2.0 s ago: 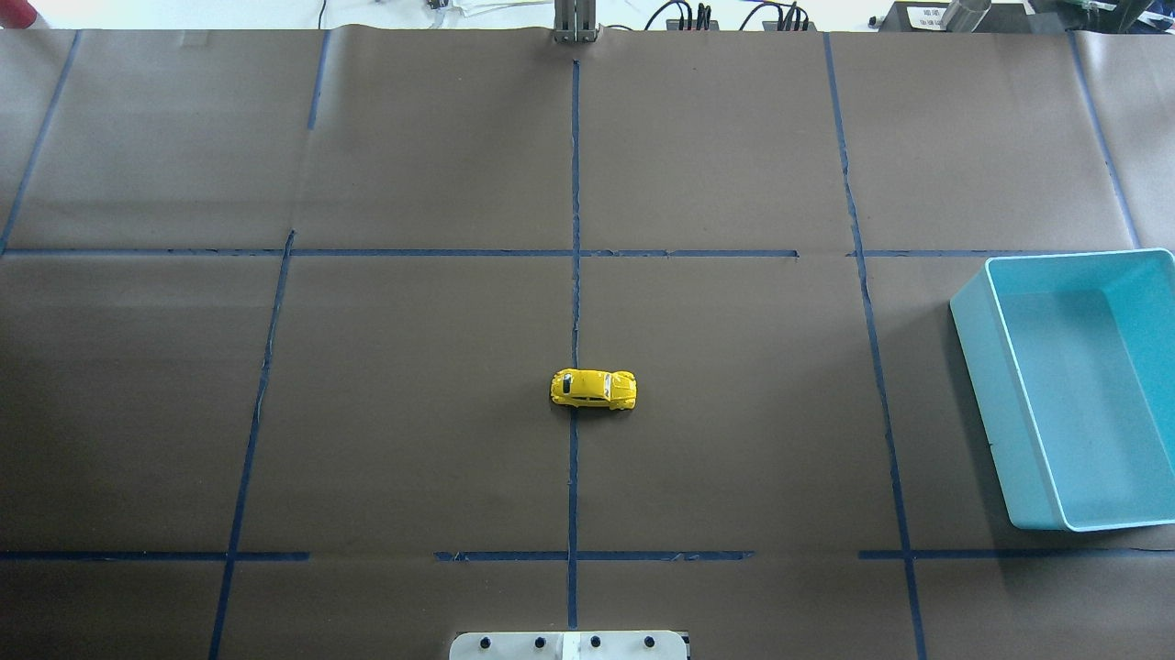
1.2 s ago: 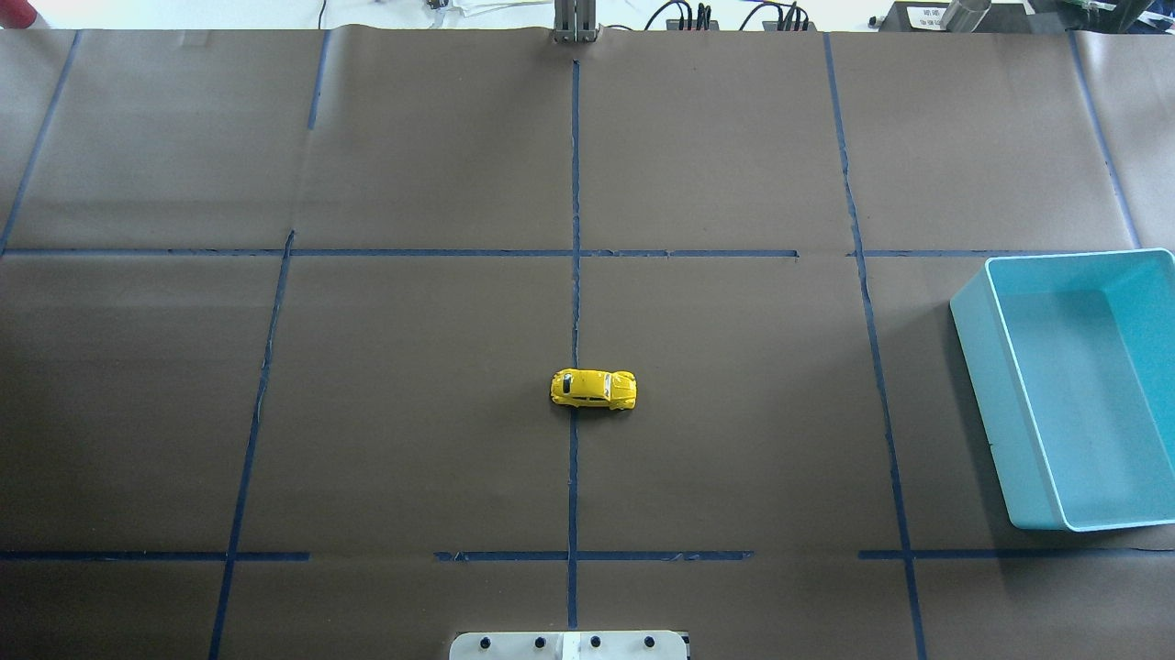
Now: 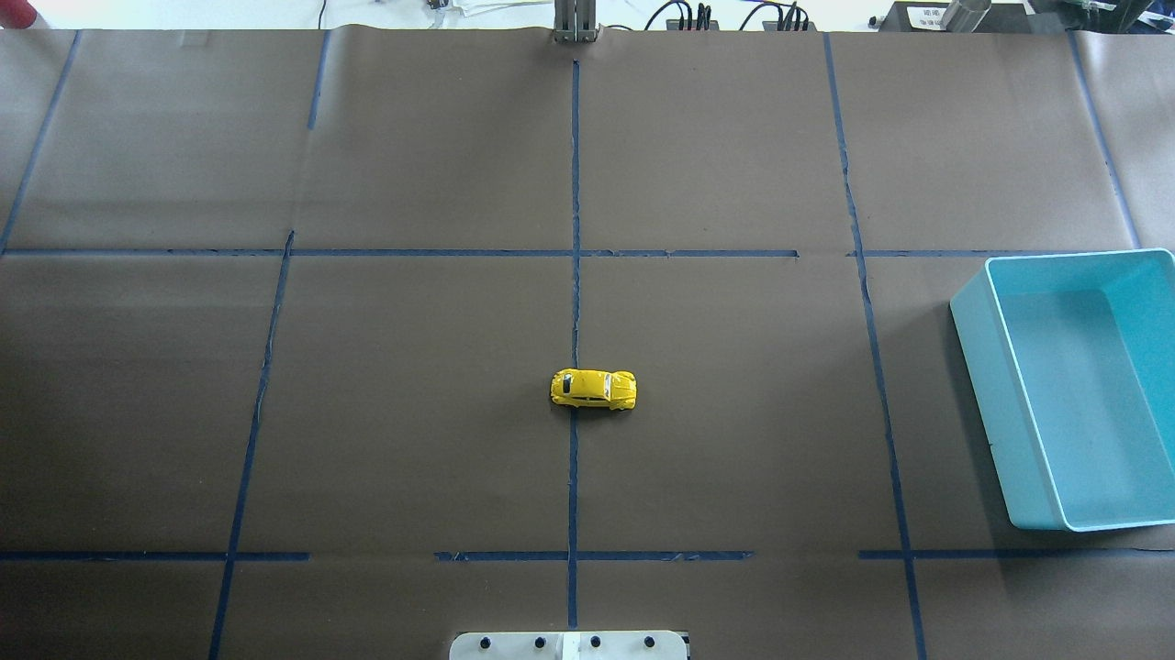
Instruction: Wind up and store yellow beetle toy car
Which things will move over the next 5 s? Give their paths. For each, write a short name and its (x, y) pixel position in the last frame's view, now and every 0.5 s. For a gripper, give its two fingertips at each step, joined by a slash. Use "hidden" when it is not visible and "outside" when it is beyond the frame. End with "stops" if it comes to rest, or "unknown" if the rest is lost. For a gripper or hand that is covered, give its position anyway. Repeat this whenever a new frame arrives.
robot's left gripper: outside outside outside (95, 168)/(135, 216) (286, 206)/(308, 268) (428, 271)/(443, 337) (513, 345)/(525, 417) (550, 343)/(560, 415) (590, 367)/(594, 439) (582, 382)/(584, 455) (579, 363)/(577, 432)

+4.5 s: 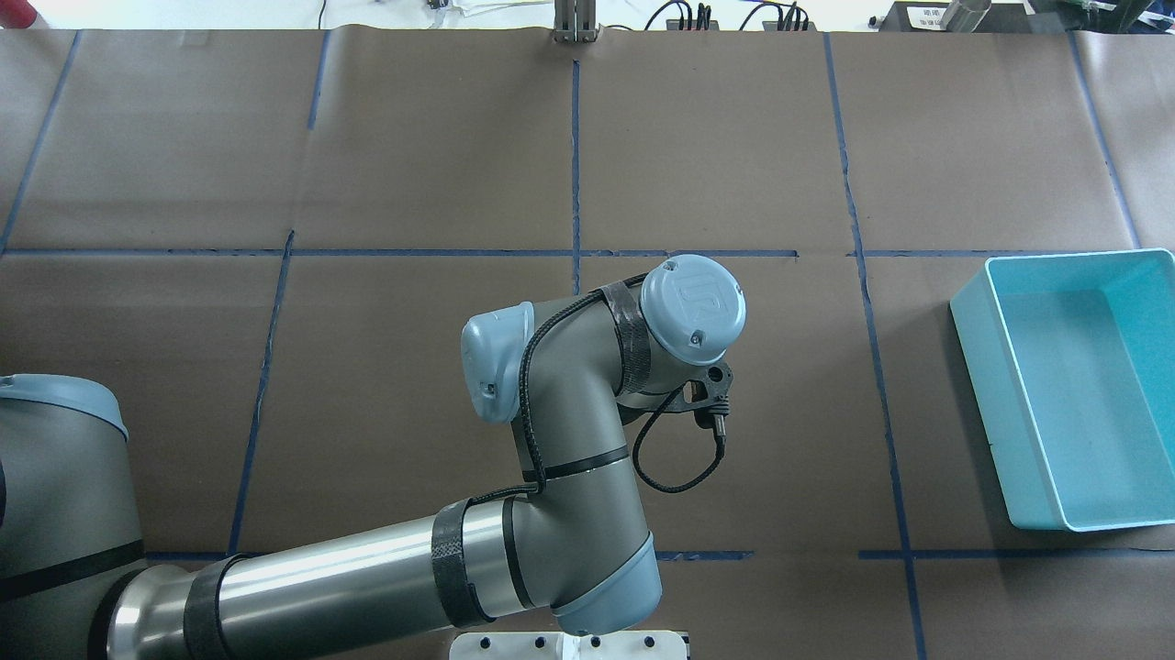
yellow beetle toy car: hidden hidden hidden hidden hidden hidden hidden hidden (556, 359) (571, 376) (575, 389)
robot's left gripper: (582, 382)/(584, 455) (579, 363)/(577, 432) (595, 357)/(589, 424) (595, 358)/(589, 421) (598, 356)/(592, 416) (602, 359)/(596, 414) (600, 371)/(597, 403) (604, 356)/(598, 388) (564, 327)/(558, 359) (579, 357)/(573, 390) (587, 375)/(581, 407)

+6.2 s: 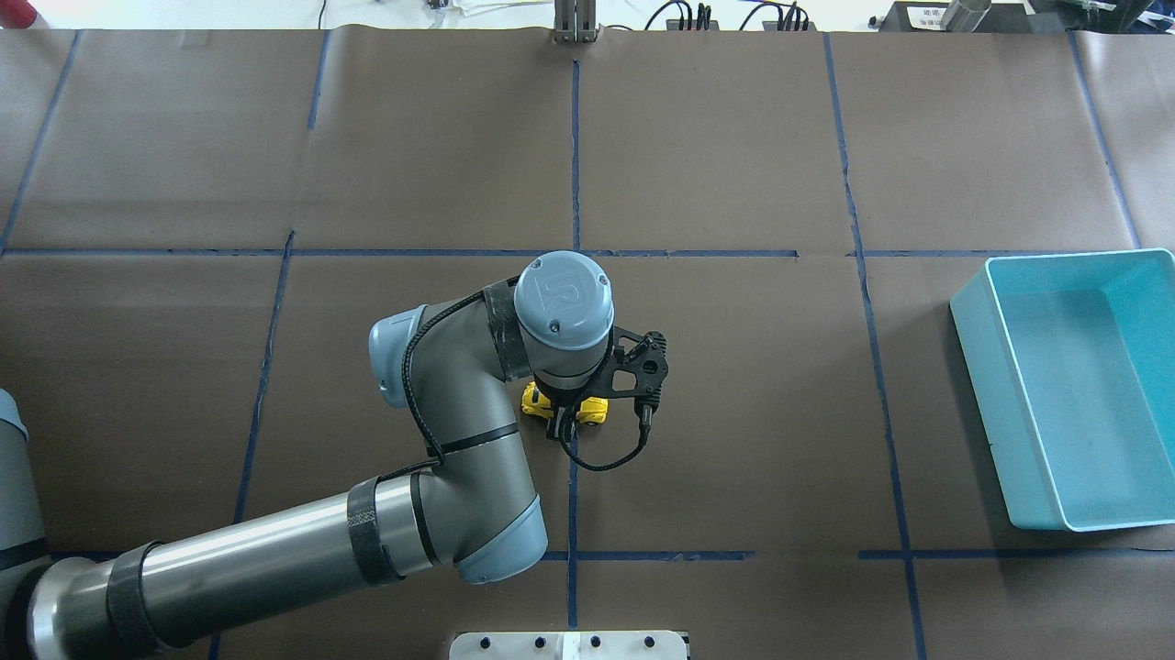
yellow beetle toy car: (564, 403) (517, 415) (547, 426) (727, 435) (907, 444) (940, 446) stops
robot's left gripper: (572, 385)/(567, 416) (529, 394)/(522, 426) (485, 399)/(475, 443) (434, 358)/(418, 428) (352, 315)/(338, 388) (165, 228)/(169, 304) outside outside outside outside outside
robot's right gripper: outside outside outside outside outside outside outside outside outside (1100, 202)/(1149, 181) (994, 263)/(1025, 222)

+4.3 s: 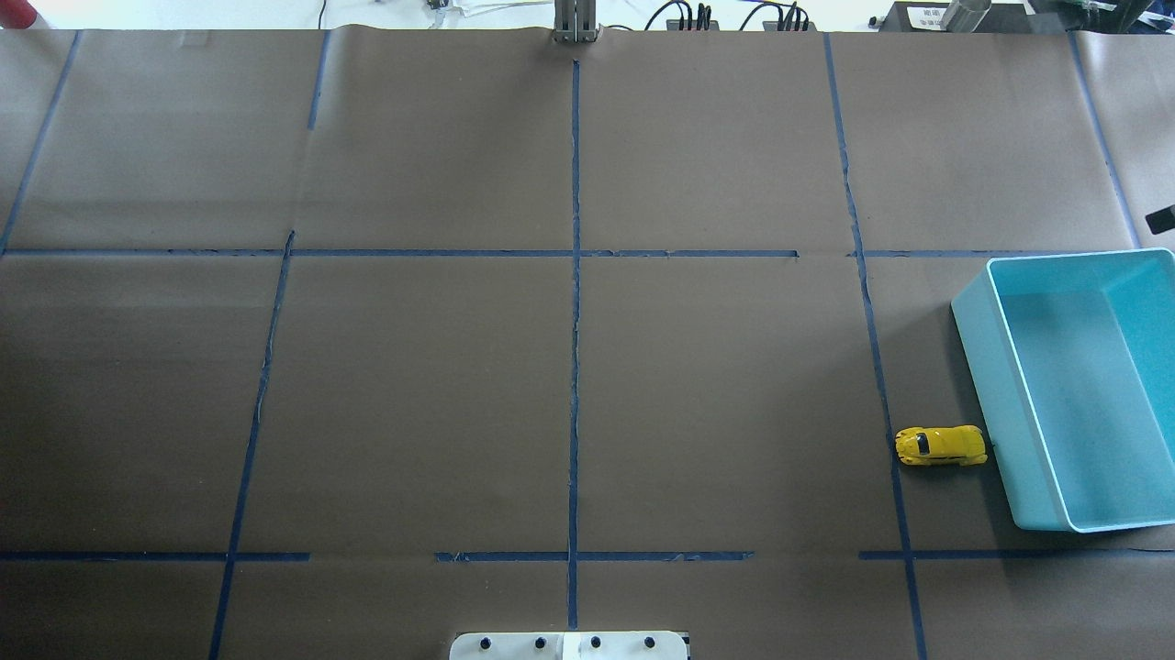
robot's right gripper: (1143, 225)/outside (1024, 234)/(1062, 201) (938, 321)/(961, 266) (919, 381)/(932, 312) (965, 401)/(956, 325) (961, 452)/(940, 377) (964, 471)/(939, 398) (965, 478)/(940, 406) (963, 485)/(938, 415) (958, 494)/(932, 427) (953, 488)/(935, 441)

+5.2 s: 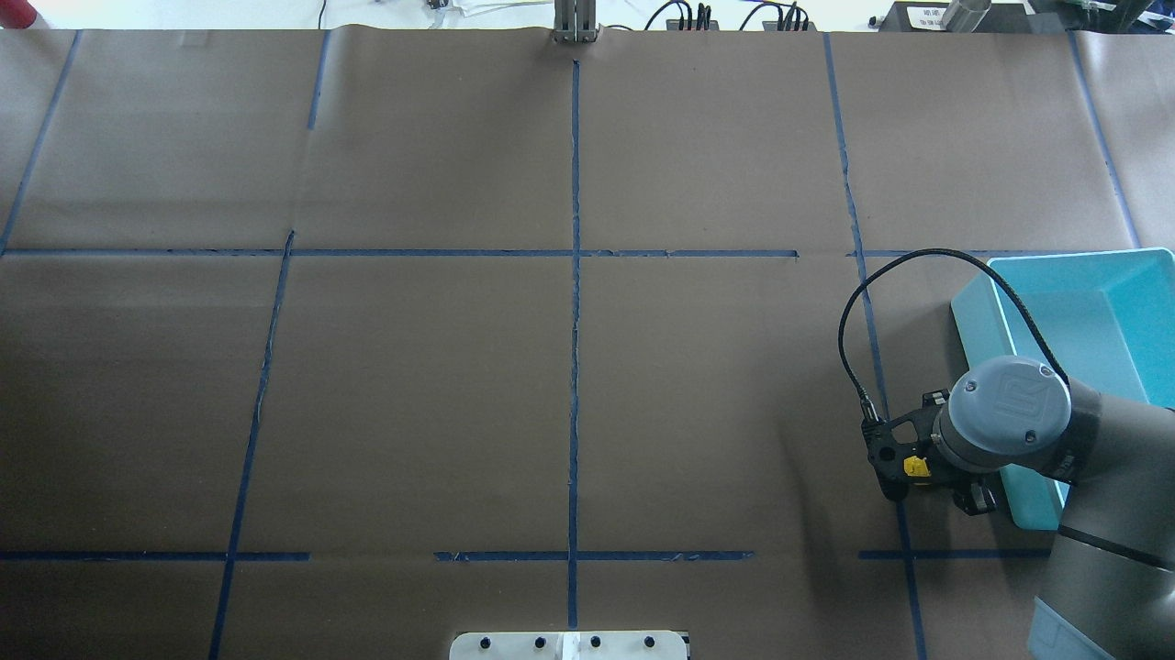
yellow beetle toy car: (944, 464) (937, 424) (961, 387) (1065, 362) (1122, 364) (1127, 372) (1117, 379) (1103, 386) (1084, 401) stops
robot's right gripper: (951, 484)/(936, 449) (946, 466)/(933, 432) (948, 401)/(935, 365) (1056, 380)/(1040, 343) (1128, 385)/(1112, 350) (1129, 390)/(1113, 357) (1119, 398)/(1103, 365) (1112, 404)/(1096, 372) (1114, 425)/(1082, 363) (1124, 399)/(1095, 332) outside

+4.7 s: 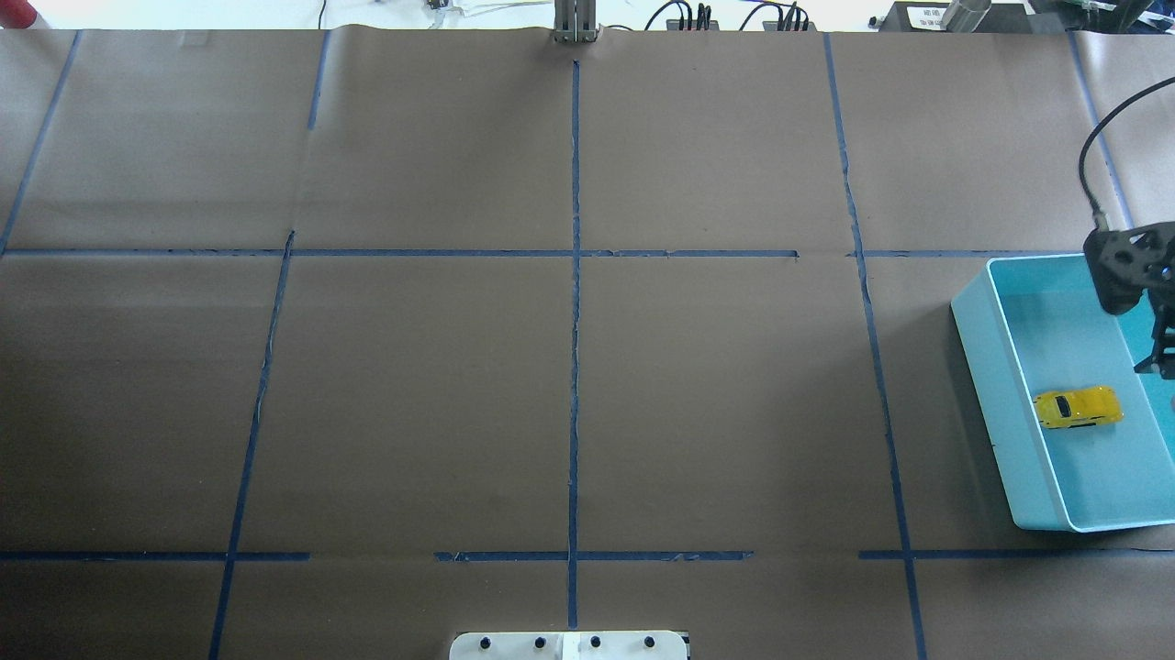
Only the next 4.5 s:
robot's right gripper: (1144, 370)/(1121, 302) outside outside outside outside outside stops

